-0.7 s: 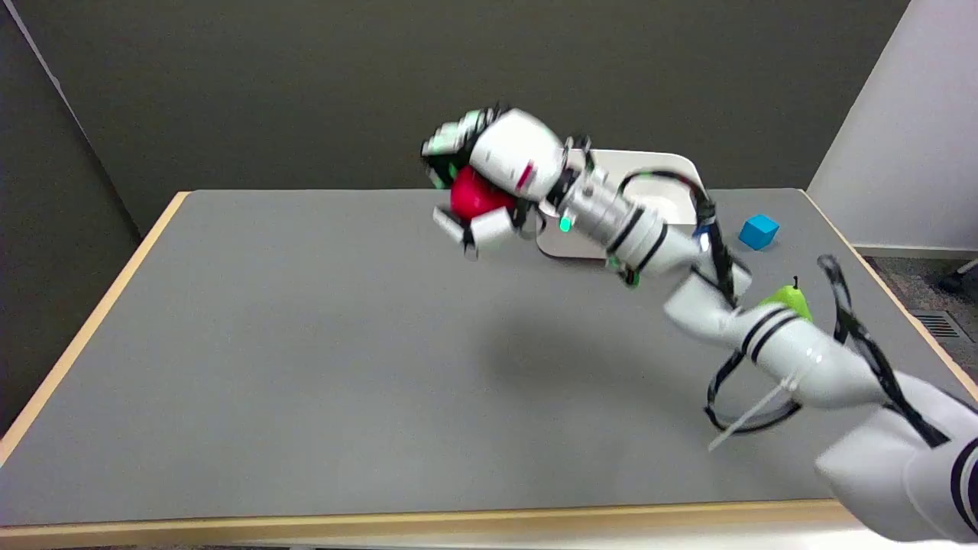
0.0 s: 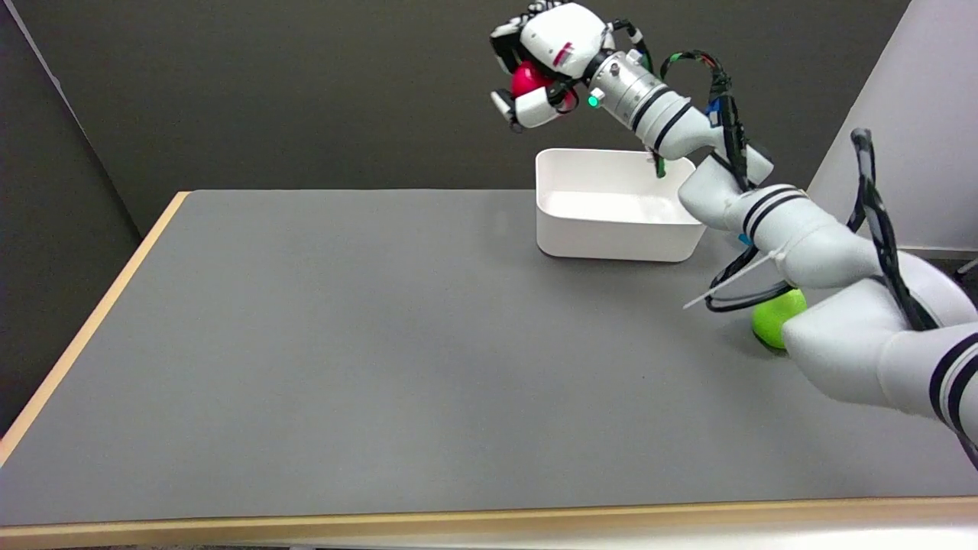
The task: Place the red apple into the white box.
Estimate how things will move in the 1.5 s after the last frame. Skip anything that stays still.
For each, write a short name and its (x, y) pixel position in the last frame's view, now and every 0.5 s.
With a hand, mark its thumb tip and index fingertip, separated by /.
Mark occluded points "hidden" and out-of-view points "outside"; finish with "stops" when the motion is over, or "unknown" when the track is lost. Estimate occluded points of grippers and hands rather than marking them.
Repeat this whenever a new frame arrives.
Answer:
red apple: (539, 82) (630, 125) (656, 162) (666, 200)
white robot hand: (495, 95)/(507, 70) (584, 125)/(602, 107) (614, 158)/(631, 142) (613, 165)/(616, 125)

